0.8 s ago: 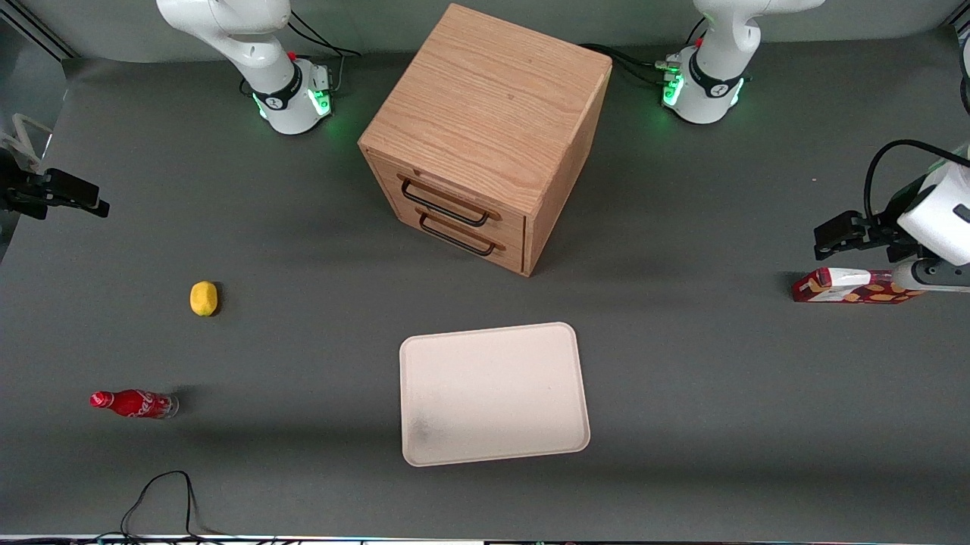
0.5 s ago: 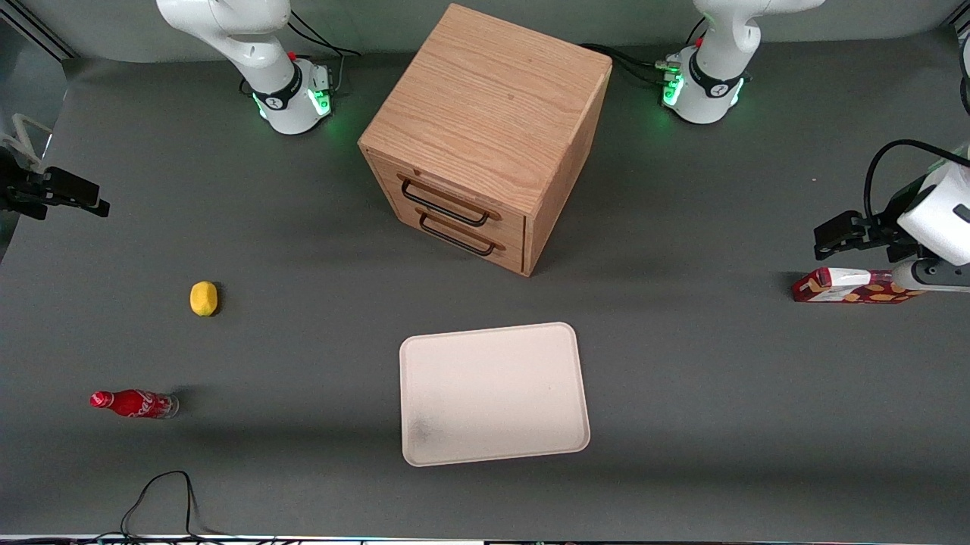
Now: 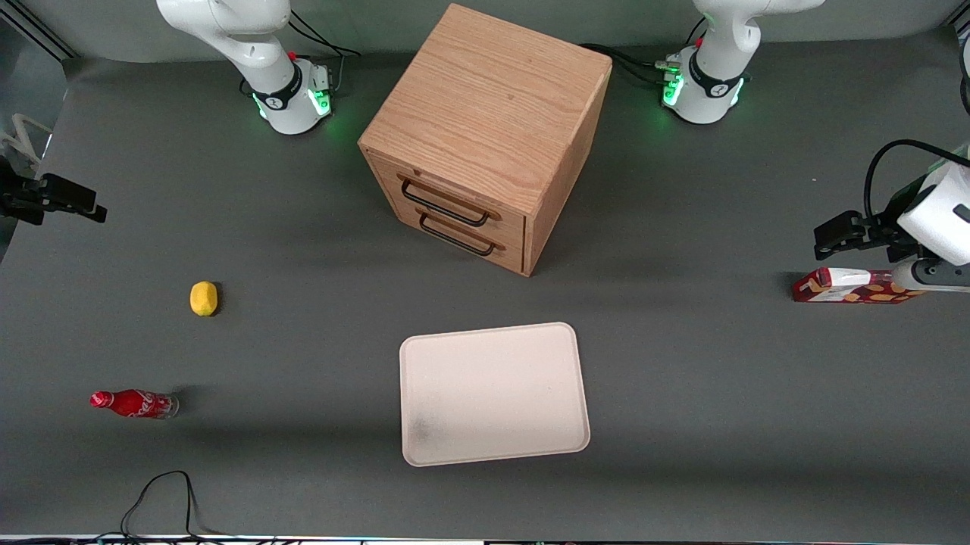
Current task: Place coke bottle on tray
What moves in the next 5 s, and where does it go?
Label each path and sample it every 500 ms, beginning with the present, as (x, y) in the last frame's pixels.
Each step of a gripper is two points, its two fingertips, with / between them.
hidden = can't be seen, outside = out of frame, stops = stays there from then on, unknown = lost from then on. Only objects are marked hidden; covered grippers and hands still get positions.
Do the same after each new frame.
red coke bottle: (141, 404) (141, 404) (141, 404) (141, 404) (141, 404) (141, 404) (141, 404) (142, 398) (108, 360) (78, 301) (143, 304)
gripper: (46, 220)/(103, 218) (26, 289)/(82, 291) (43, 368)/(95, 368) (66, 392)/(114, 390) (75, 399)/(121, 395) (85, 405)/(128, 401) (103, 405)/(119, 404) (103, 402)/(119, 400) (59, 364)/(77, 362) (14, 296)/(34, 294) (69, 292)/(90, 293)

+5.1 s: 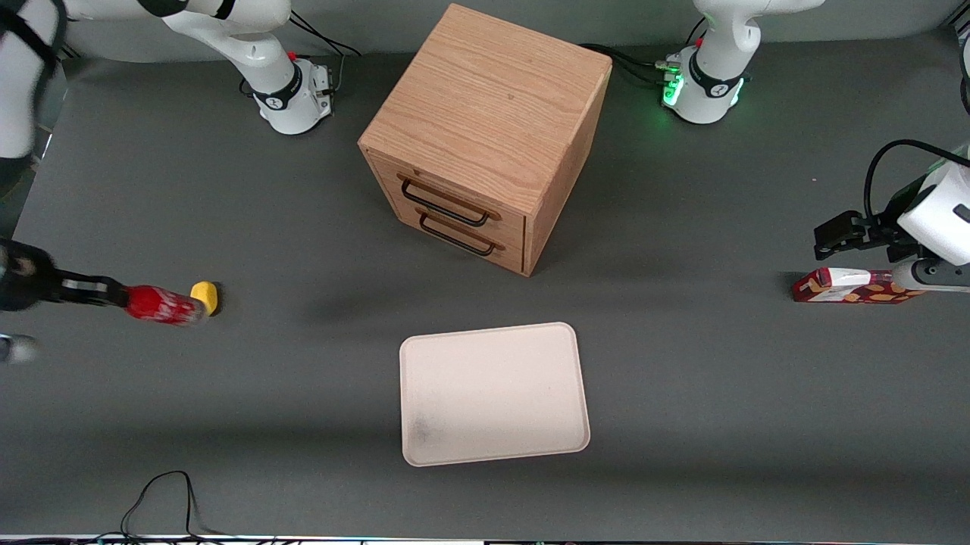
red coke bottle: (159, 304) (317, 364) (387, 416) (402, 436) (414, 434) (412, 436) (408, 438) (409, 443) stops
gripper: (109, 300)/(128, 300) (284, 358)/(300, 362) (358, 406)/(373, 410) (378, 424)/(392, 428) (391, 419)/(405, 423) (388, 422)/(402, 427) (388, 422)/(402, 426) (387, 420)/(405, 427) (371, 408)/(413, 426) (347, 390)/(392, 408) (251, 365)/(301, 374)

